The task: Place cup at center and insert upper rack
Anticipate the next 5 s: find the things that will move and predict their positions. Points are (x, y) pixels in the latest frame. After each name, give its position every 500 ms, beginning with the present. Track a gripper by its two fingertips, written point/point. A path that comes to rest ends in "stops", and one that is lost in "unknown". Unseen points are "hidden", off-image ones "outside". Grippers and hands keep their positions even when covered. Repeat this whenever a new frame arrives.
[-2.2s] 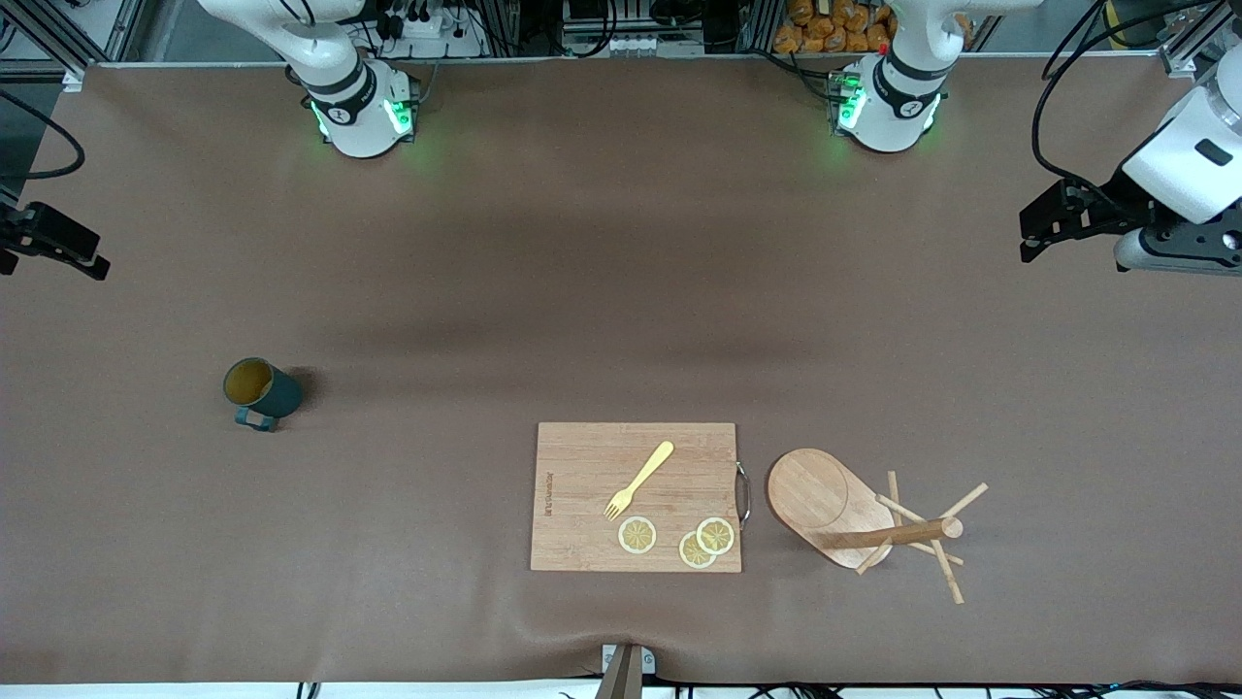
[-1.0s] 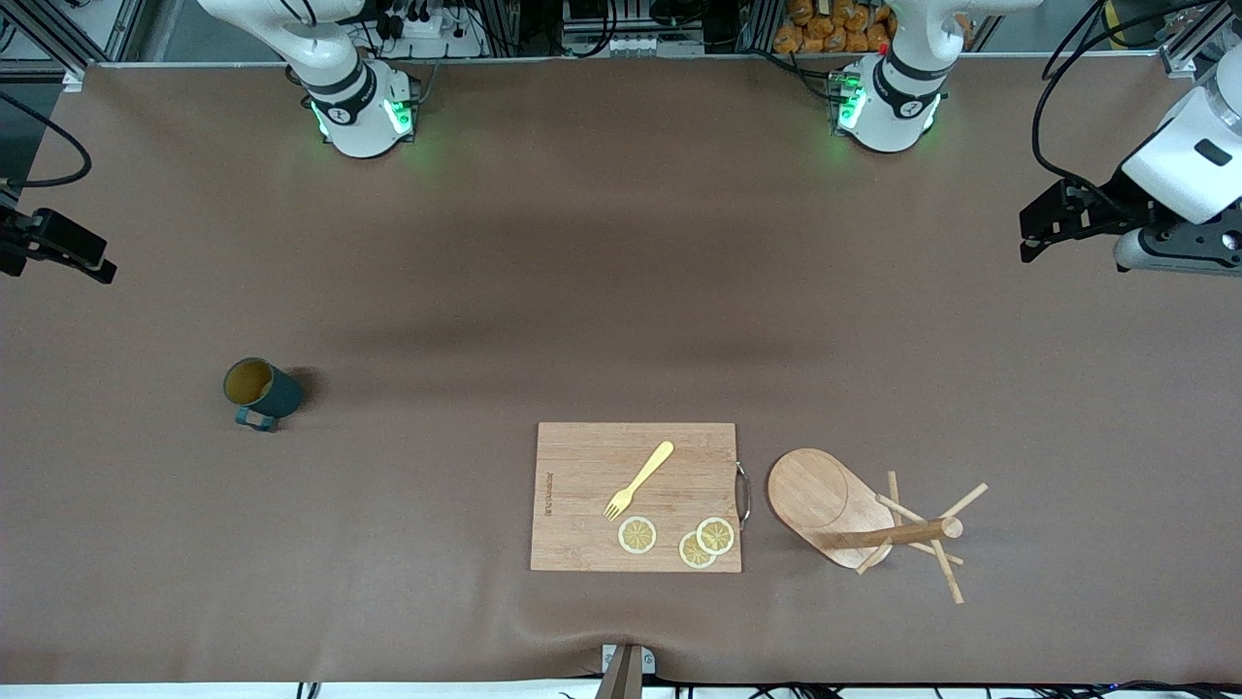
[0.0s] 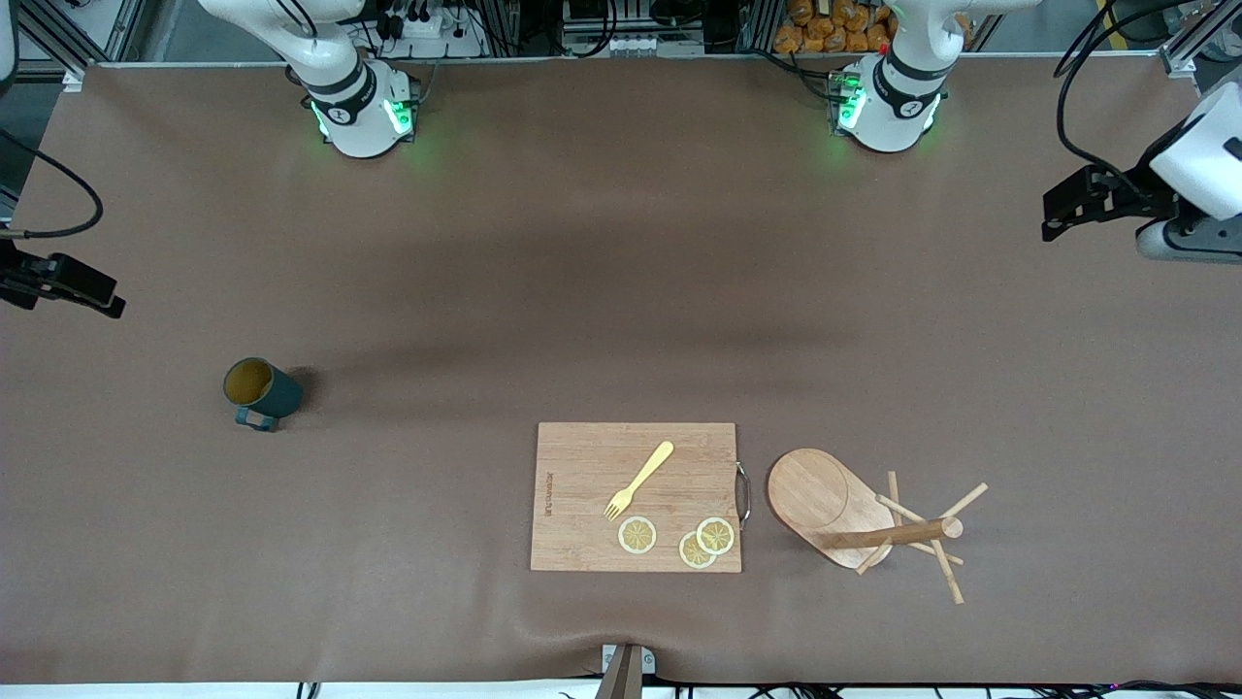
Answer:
dark teal mug: (262, 390) (262, 390) (262, 390) (262, 390) (262, 390) (262, 390) (264, 390) (269, 388) (275, 382) (282, 376) (331, 362)
robot's left gripper: (1049, 233)/(1135, 239) (1034, 213)/(1121, 221) (1038, 211)/(1125, 220) (1005, 208)/(1088, 221) stops
robot's right gripper: (38, 302)/(119, 310) (101, 333)/(175, 339) (154, 362)/(218, 368) (188, 366)/(246, 373) (222, 371)/(275, 377) (244, 368)/(288, 372) (263, 369)/(298, 374) (270, 372)/(294, 375) (276, 373)/(279, 373) (281, 361)/(283, 361) (336, 357)/(338, 357)

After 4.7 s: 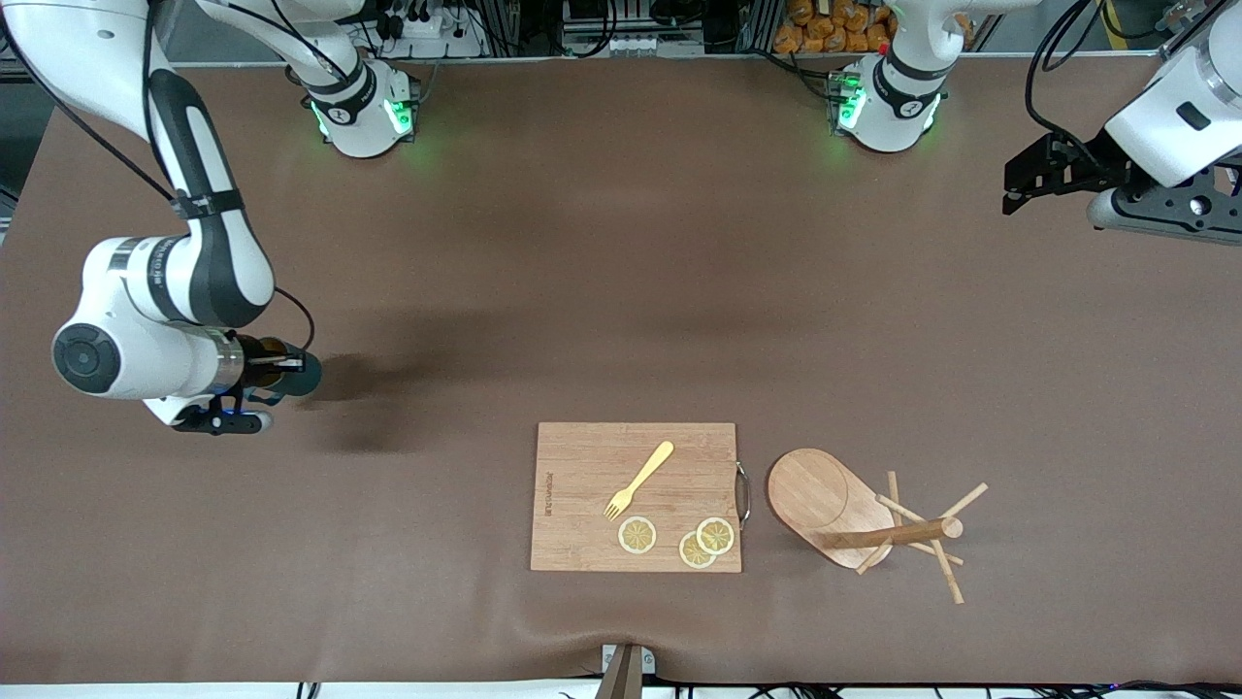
dark teal mug: (285, 373) (375, 352) (482, 318) (569, 289) (628, 276) (640, 278) stops
robot's left gripper: (1007, 209)/(1091, 222) (1008, 209)/(1092, 222) (1010, 210)/(1095, 222) (1010, 210)/(1094, 223) (1009, 210)/(1094, 223) (1009, 210)/(1094, 223) (1009, 210)/(1094, 223) (1009, 210)/(1094, 223) (1009, 210)/(1093, 223) (999, 209)/(1084, 224) (832, 225)/(912, 240)
robot's right gripper: (294, 362)/(297, 362) (389, 346)/(391, 347) (487, 317)/(490, 318) (585, 286)/(587, 287) (649, 284)/(651, 286) (655, 286)/(657, 288) (648, 277)/(664, 297) (638, 259)/(669, 299) (575, 259)/(608, 308) (463, 297)/(505, 343) (316, 328)/(372, 357)

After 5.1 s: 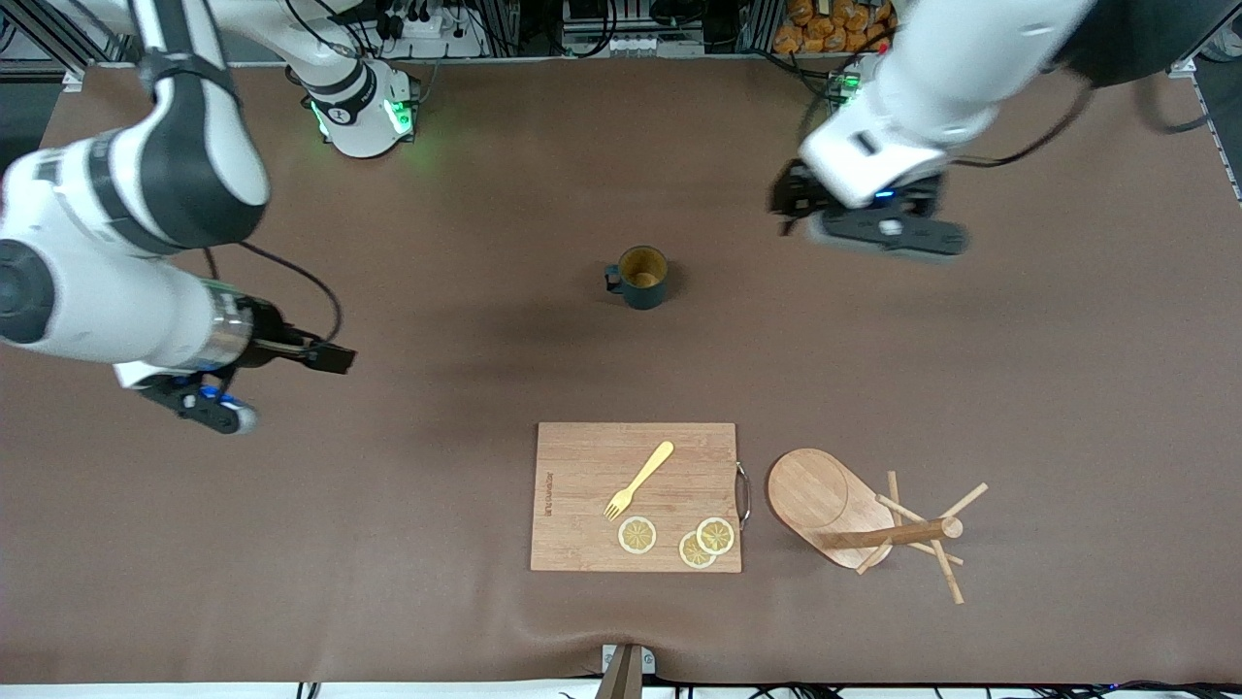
dark teal mug: (640, 278) (640, 278) (640, 278) (640, 278) (640, 278) (641, 278) (641, 279) (642, 279) (646, 286) (632, 295) (632, 306)
robot's left gripper: (774, 230)/(851, 243) (617, 238)/(685, 237) (550, 233)/(606, 227) (545, 243)/(594, 230) (562, 254)/(608, 238) (569, 271)/(614, 256) (566, 287)/(612, 273) (569, 299)/(615, 285) (576, 310)/(620, 298) (596, 314)/(606, 311) (591, 318)/(594, 317)
robot's right gripper: (284, 333)/(342, 357) (136, 340)/(202, 342) (64, 297)/(137, 296) (73, 274)/(144, 271) (21, 285)/(101, 282) outside/(77, 267) (15, 275)/(109, 265) outside/(85, 263) outside/(72, 259) stops

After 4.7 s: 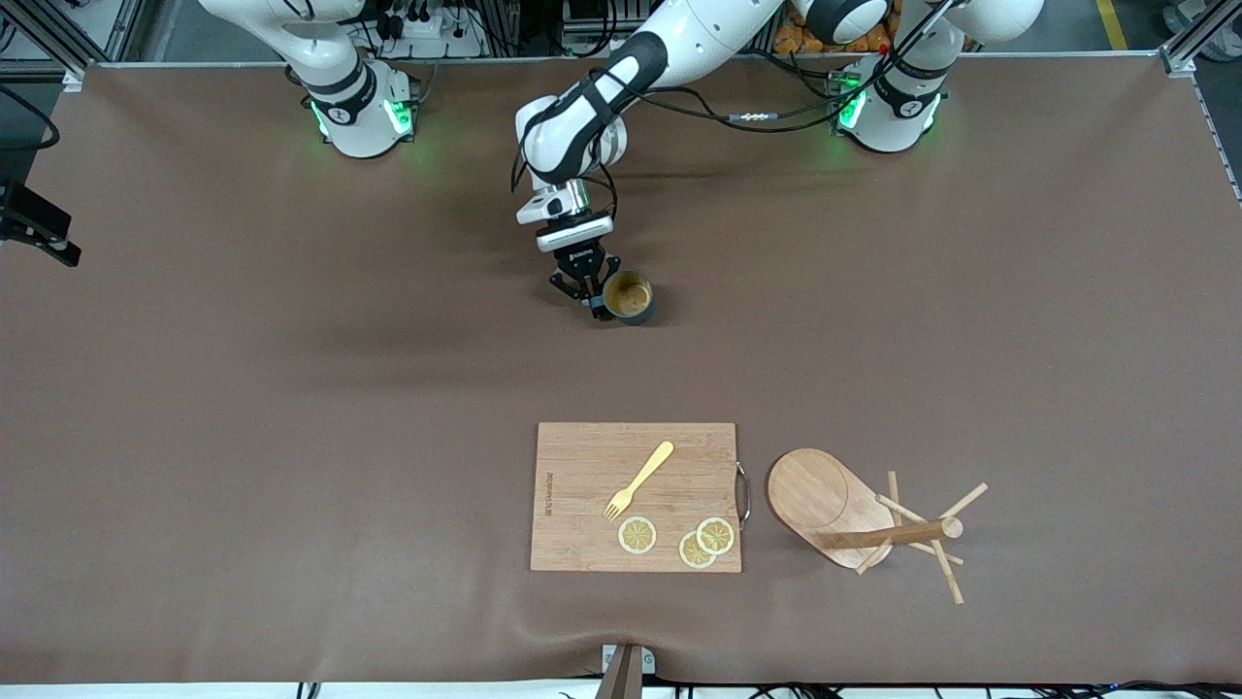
dark teal mug: (627, 297) (637, 315) (674, 338) (770, 399) (806, 454) (823, 483) (861, 501) (879, 507) stops
robot's left gripper: (596, 315)/(600, 313) (590, 334)/(593, 333) (621, 369)/(624, 367) (750, 443)/(751, 439) (801, 508)/(799, 503) (799, 533)/(798, 529) (834, 548)/(833, 543) (864, 554)/(862, 549) (871, 557)/(870, 552) (891, 573)/(881, 544) (927, 579)/(901, 510)

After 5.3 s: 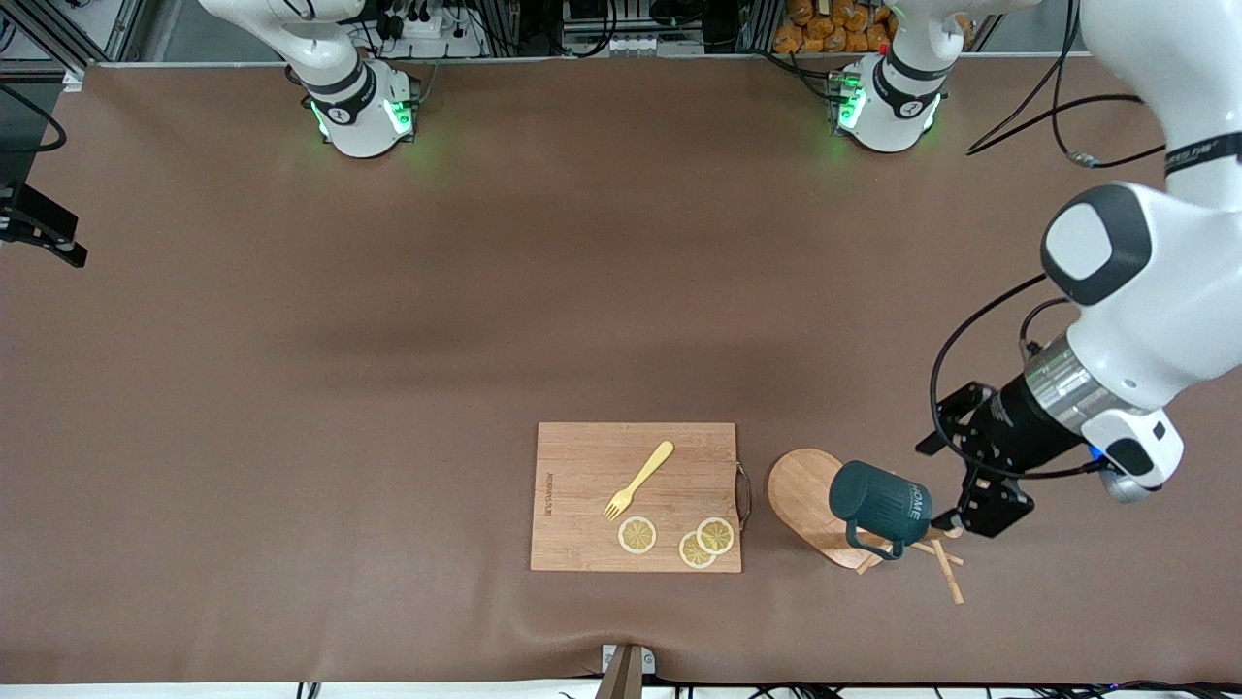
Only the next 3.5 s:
robot's left gripper: (938, 527)/(922, 456) (959, 404)/(982, 350) (971, 293)/(1032, 266) (1005, 234)/(1088, 237) (1028, 200)/(1117, 208) stops

